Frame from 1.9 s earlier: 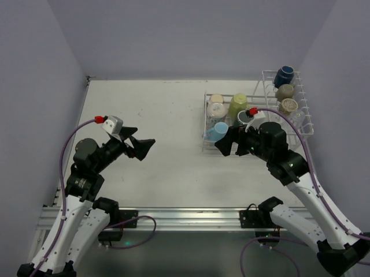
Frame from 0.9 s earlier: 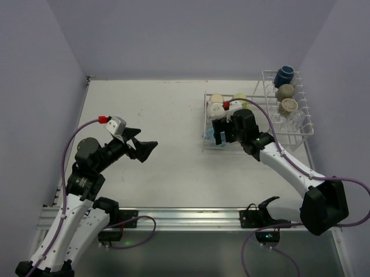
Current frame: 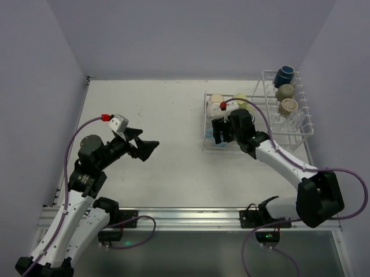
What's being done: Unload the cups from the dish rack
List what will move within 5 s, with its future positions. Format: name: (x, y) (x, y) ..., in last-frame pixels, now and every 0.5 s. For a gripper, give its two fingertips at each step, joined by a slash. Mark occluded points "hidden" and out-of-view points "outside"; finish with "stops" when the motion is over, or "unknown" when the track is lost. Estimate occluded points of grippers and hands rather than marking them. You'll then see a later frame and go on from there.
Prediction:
light blue mug: (217, 135) (218, 129) (207, 129) (195, 133) (187, 132) (159, 116) (126, 109) (120, 116) (118, 119) stops
left gripper: (160, 142)/(143, 130) (165, 143)/(152, 132) (183, 152)/(177, 142) (191, 146)/(184, 139) (189, 140)/(184, 137) (167, 121)/(161, 118) (136, 109)/(129, 108) (130, 115)/(124, 114) (129, 110)/(120, 103) (135, 101)/(126, 78) (150, 128)/(135, 114)
right gripper: (217, 144)/(227, 142) (222, 140)/(233, 141) (207, 129)/(221, 142) (197, 132)/(213, 145) (191, 134)/(209, 146) (193, 139)/(208, 153) (196, 149)/(210, 161) (198, 152)/(212, 164) (202, 147)/(214, 160) (209, 133)/(218, 144) (211, 122)/(223, 125)

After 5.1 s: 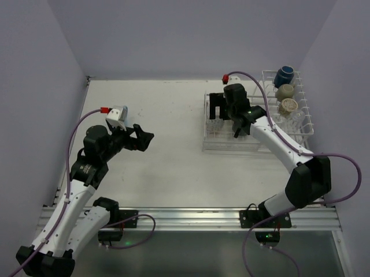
white floral mug with orange interior: (216, 115) (216, 115) (216, 115) (216, 115) (217, 117) (219, 125) (222, 123) (220, 111) (208, 107) (199, 106) (184, 108)
left gripper: (154, 135)/(138, 124) (156, 137)/(141, 127) (157, 137)/(142, 127) (157, 137)/(142, 127) (158, 137)/(143, 127) (162, 137)/(147, 127) (176, 135)/(164, 127) (194, 133)/(185, 127) (201, 121)/(192, 116) (195, 114)/(190, 113) (184, 118)/(180, 116)
right gripper: (212, 119)/(224, 119) (211, 117)/(223, 115) (209, 117)/(221, 113) (208, 116)/(220, 112) (209, 117)/(221, 114) (214, 124)/(227, 123) (220, 121)/(232, 125) (220, 104)/(227, 115) (211, 99)/(224, 113) (205, 99)/(222, 114) (194, 101)/(211, 114)

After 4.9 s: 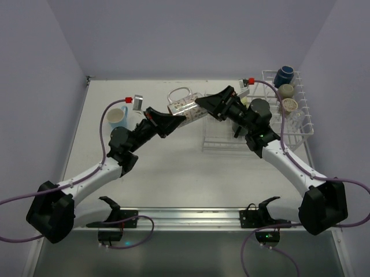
white floral mug with orange interior: (187, 108) (167, 110) (152, 107) (147, 109) (146, 111) stops
left gripper: (186, 118)/(182, 116) (171, 118)/(166, 116) (162, 111)/(156, 110) (159, 106)/(151, 102) (159, 99)/(149, 90) (159, 93)/(148, 79) (161, 123)/(143, 114) (166, 142)/(149, 134) (170, 156)/(154, 149) (171, 157)/(157, 149) (172, 157)/(158, 149)
right gripper: (195, 101)/(212, 114) (191, 102)/(209, 115) (191, 118)/(206, 129) (198, 123)/(212, 133) (206, 125)/(219, 131) (213, 126)/(226, 130) (218, 125)/(230, 129) (222, 124)/(234, 130) (226, 123)/(239, 129) (229, 118)/(244, 123) (226, 119)/(242, 124)

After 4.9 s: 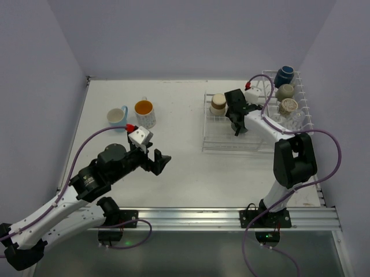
dark grey-green mug: (240, 122) (230, 123) (222, 115) (202, 129) (195, 132) (186, 122) (176, 114) (171, 118) stops
left gripper: (171, 157)/(157, 149) (177, 157)/(163, 147) (193, 150)/(180, 139) (200, 142)/(191, 135) (196, 141)/(189, 137) (189, 130)/(185, 126) (184, 121)/(179, 117) (183, 122)/(174, 120) (184, 116)/(181, 100) (172, 127)/(162, 112) (165, 144)/(149, 136)
right gripper: (229, 117)/(243, 122) (218, 122)/(235, 127) (218, 116)/(231, 124) (201, 126)/(217, 139) (197, 131)/(213, 142) (198, 134)/(214, 146) (205, 138)/(220, 152) (210, 139)/(222, 153) (211, 128)/(219, 141) (210, 110)/(222, 116) (215, 99)/(233, 104)

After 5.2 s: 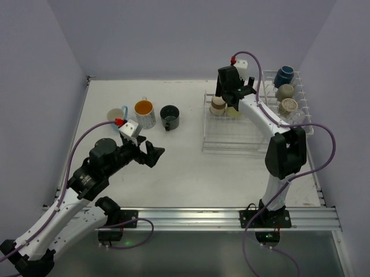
yellow-green mug: (238, 105) (238, 105) (236, 106) (235, 106) (230, 105) (216, 111) (200, 115) (172, 122) (134, 136) (119, 149) (119, 150)
left gripper: (165, 149)/(149, 141) (167, 152)/(151, 144) (168, 151)/(152, 143) (171, 151)/(156, 142) (182, 147)/(167, 138) (197, 135)/(185, 128) (200, 124)/(192, 120) (178, 129)/(173, 126) (145, 143)/(139, 140) (133, 145)/(123, 147) (138, 139)/(121, 140)
right gripper: (217, 96)/(238, 103) (221, 99)/(239, 104) (223, 100)/(239, 105) (223, 101)/(239, 106) (222, 104)/(236, 108) (213, 107)/(225, 116) (203, 109)/(218, 121) (199, 113)/(216, 126) (198, 123)/(213, 135) (196, 131)/(210, 142) (195, 129)/(208, 137)

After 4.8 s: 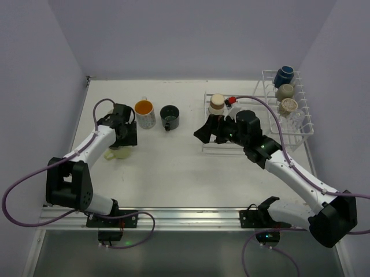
cream cup with brown band: (217, 104) hidden (217, 104) (218, 104) (218, 104) (214, 108) (188, 135) (176, 136) (155, 133) (146, 143) (143, 146)
left gripper: (136, 144)/(119, 147) (142, 130)/(124, 127) (156, 141)/(137, 133) (159, 143)/(141, 134) (162, 144)/(145, 134) (170, 142)/(157, 134) (178, 145)/(173, 138) (177, 142)/(171, 139) (160, 138)/(155, 134) (155, 147)/(149, 146) (156, 150)/(144, 148)
right gripper: (194, 134)/(206, 143) (199, 119)/(212, 124) (208, 101)/(221, 105) (208, 101)/(222, 105) (210, 101)/(223, 106) (211, 108)/(222, 113) (191, 130)/(208, 141) (183, 134)/(203, 144) (189, 136)/(206, 148) (198, 139)/(212, 153) (202, 141)/(216, 155)

